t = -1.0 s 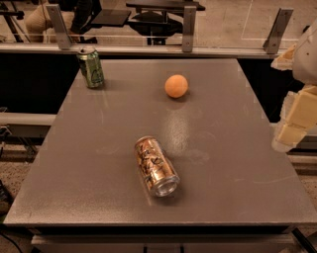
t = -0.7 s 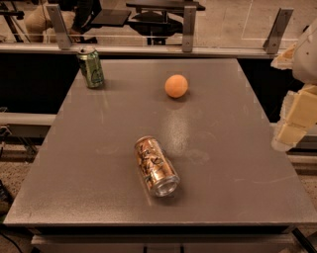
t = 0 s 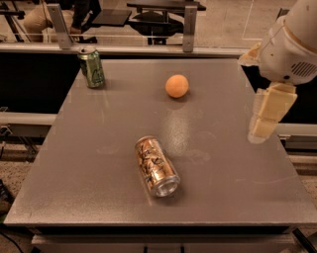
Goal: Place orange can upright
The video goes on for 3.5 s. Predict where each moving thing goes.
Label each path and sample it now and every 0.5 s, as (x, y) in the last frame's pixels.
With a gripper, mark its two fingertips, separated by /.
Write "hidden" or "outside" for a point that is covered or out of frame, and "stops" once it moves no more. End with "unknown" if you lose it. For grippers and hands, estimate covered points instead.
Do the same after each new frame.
robot gripper with cream fingers: (238, 62)/(255, 141) (204, 62)/(238, 138) (172, 66)/(225, 138) (144, 87)/(215, 144) (122, 110)/(205, 149) (113, 130)/(200, 155) (108, 147)/(199, 160) (110, 155)/(199, 160)

